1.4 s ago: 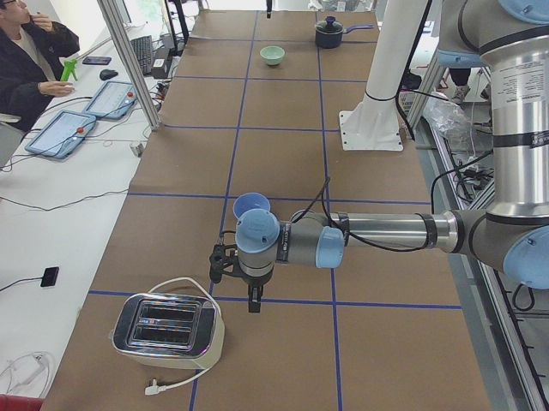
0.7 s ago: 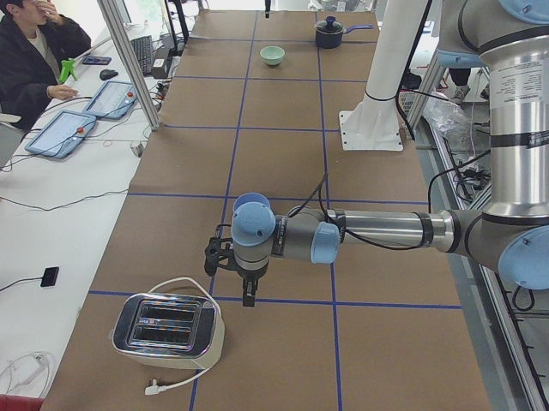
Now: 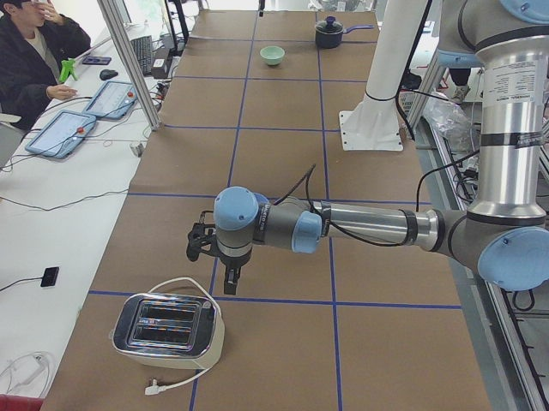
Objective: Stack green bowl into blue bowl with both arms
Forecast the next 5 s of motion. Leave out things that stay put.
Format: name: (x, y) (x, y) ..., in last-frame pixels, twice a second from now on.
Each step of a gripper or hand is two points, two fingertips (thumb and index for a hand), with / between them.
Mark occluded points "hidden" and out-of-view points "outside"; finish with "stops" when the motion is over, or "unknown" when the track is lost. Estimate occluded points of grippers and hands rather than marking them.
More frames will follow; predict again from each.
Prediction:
blue bowl: (251, 208) (251, 208) (251, 208) (252, 208) (253, 210) (253, 209) (254, 209) (254, 209) (251, 198) (246, 178) (251, 160)
hand on the left: (41, 11)/(36, 4) (42, 11)/(37, 4) (44, 12)/(38, 4) (45, 12)/(39, 4) (47, 15)/(42, 7) (49, 15)/(43, 8) stops
hand on the right: (72, 88)/(76, 92) (78, 84)/(84, 87) (85, 79)/(92, 83) (92, 75)/(101, 78) (105, 75)/(113, 71) (106, 75)/(114, 72) stops
robot's left gripper: (232, 288)/(238, 257) (222, 276)/(231, 246) (225, 244)/(232, 220) (231, 232)/(239, 212) (238, 225)/(243, 213) (242, 222)/(243, 219) (241, 221)/(243, 218) (241, 222)/(243, 219) (242, 219)/(243, 218) (245, 196)/(246, 194) (245, 153)/(245, 152)
robot's right gripper: (260, 17)/(259, 12) (250, 24)/(248, 17) (250, 29)/(246, 22) stops

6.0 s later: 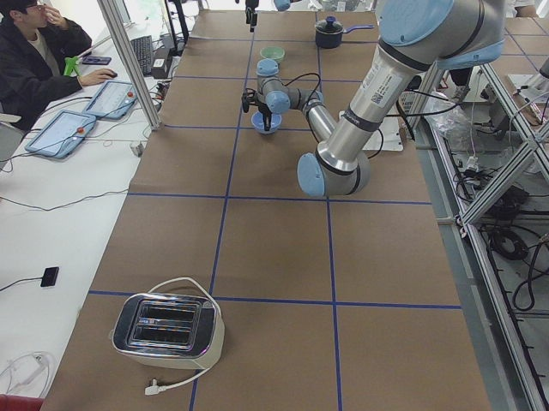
robot's left gripper: (267, 131)/(267, 131) (268, 132)/(268, 131) (266, 131)/(266, 125) (248, 143)/(250, 125) (221, 201)/(230, 180) (210, 291)/(225, 262) (218, 324)/(234, 292) (219, 325)/(235, 293) (219, 325)/(235, 293) (220, 325)/(235, 293) (227, 328)/(237, 294)
robot's right gripper: (251, 32)/(247, 25) (251, 32)/(247, 25) (251, 32)/(247, 25) (253, 33)/(250, 25) (257, 33)/(254, 25) (263, 38)/(259, 30) (267, 48)/(262, 41) (268, 51)/(265, 46) (268, 51)/(267, 48) (267, 50)/(267, 50) (259, 47)/(259, 47)

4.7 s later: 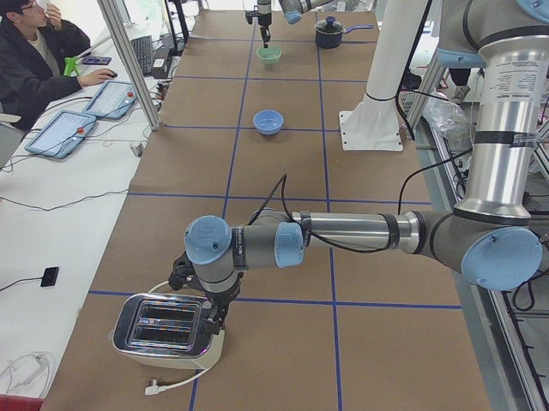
green bowl: (269, 55) (258, 60) (252, 69) (258, 88) (263, 107) (267, 119) stops
hand on the left: (48, 14)/(45, 6) (45, 23)/(43, 17) (42, 30)/(41, 25) stops
robot's left gripper: (221, 326)/(236, 293) (232, 325)/(239, 290) (239, 313)/(243, 279) stops
robot's right gripper: (265, 49)/(265, 49) (253, 47)/(253, 47) (251, 64)/(251, 63) (264, 92)/(264, 91) (267, 105)/(268, 104) (265, 111)/(265, 110) (266, 110)/(266, 110) (268, 109)/(268, 108) (267, 109)/(267, 109) (267, 111)/(268, 106) (252, 94)/(254, 86)

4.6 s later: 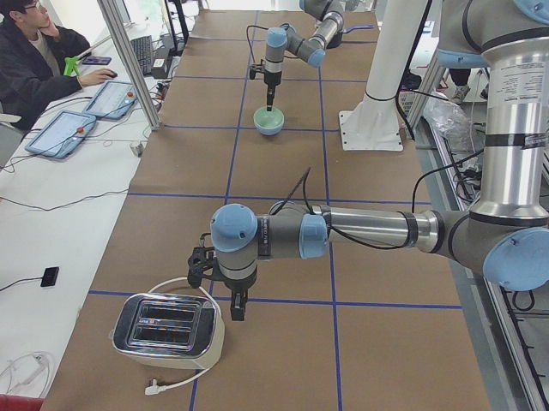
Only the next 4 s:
hand on the right: (108, 75)/(117, 74) (108, 75)/(117, 74) (108, 75)/(117, 74) (108, 75)/(117, 74) (108, 75)/(117, 74) (108, 75)/(117, 74) (91, 68)/(102, 68) (71, 61)/(85, 63) (74, 64)/(82, 66)
robot's left gripper: (240, 313)/(244, 279) (240, 312)/(244, 279) (237, 308)/(240, 275) (233, 306)/(236, 272) (227, 304)/(233, 271) (231, 310)/(237, 276) stops
robot's right gripper: (266, 110)/(267, 104) (246, 86)/(249, 78) (232, 43)/(232, 34) (246, 17)/(245, 8) (265, 6)/outside (271, 5)/outside stops

